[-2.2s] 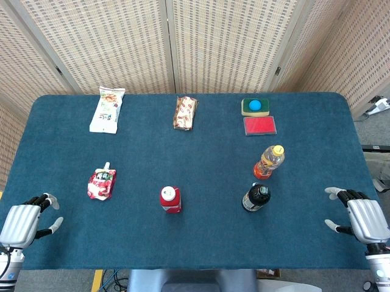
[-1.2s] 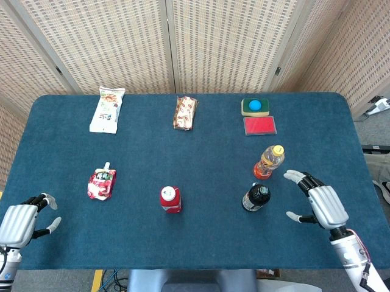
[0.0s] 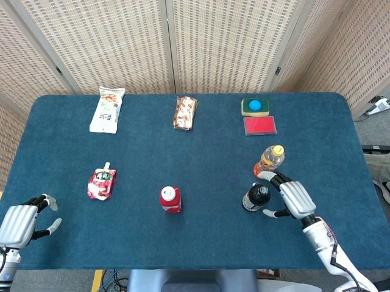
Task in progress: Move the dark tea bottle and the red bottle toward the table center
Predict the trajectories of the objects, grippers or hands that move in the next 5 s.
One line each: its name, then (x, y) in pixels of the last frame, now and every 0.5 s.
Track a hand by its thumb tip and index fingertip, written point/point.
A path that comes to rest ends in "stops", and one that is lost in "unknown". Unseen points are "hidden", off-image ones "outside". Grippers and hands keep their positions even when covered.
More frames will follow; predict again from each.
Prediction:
dark tea bottle: (256, 198) (256, 198) (251, 193) (242, 186) (229, 177) (225, 172) stops
right hand: (263, 211)/(258, 176) (258, 210)/(254, 175) (250, 204)/(248, 174) (240, 196)/(238, 172) (226, 187)/(225, 163) (222, 182)/(221, 158) (221, 180)/(220, 157) (222, 180)/(221, 150) (224, 179)/(224, 137) (227, 184)/(225, 139) (247, 198)/(241, 160)

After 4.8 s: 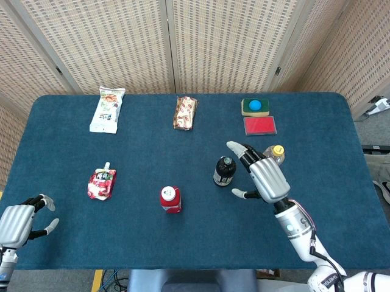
left hand: (58, 219)/(54, 210) (64, 221)/(61, 211) (77, 221)/(77, 197) (107, 223)/(106, 184) (131, 223)/(132, 182) (146, 220)/(148, 180) (157, 218)/(159, 179) (164, 216)/(167, 178) (173, 214)/(175, 179) (176, 212)/(177, 186) (177, 210)/(177, 187)
right hand: (232, 190)/(227, 144) (269, 209)/(262, 184) (296, 229)/(291, 203) (308, 234)/(306, 208) (315, 234)/(314, 209) stops

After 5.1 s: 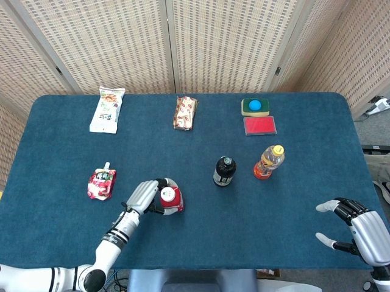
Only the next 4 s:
red bottle with white cap: (172, 199) (174, 189) (178, 182) (178, 177) (178, 176) stops
left hand: (177, 209)/(177, 187) (180, 199)/(180, 176) (185, 192)/(184, 170) (185, 188)/(183, 166) (184, 186)/(183, 164) (183, 184)/(182, 160) (176, 186)/(177, 150) (153, 191)/(153, 154) (134, 195)/(133, 158)
right hand: (316, 234)/(316, 209) (316, 234)/(316, 209) (317, 233)/(318, 208) (319, 232)/(320, 207) (320, 232)/(322, 206) (320, 232)/(320, 207) (319, 233)/(320, 207) (321, 230)/(322, 204) (322, 228)/(323, 203)

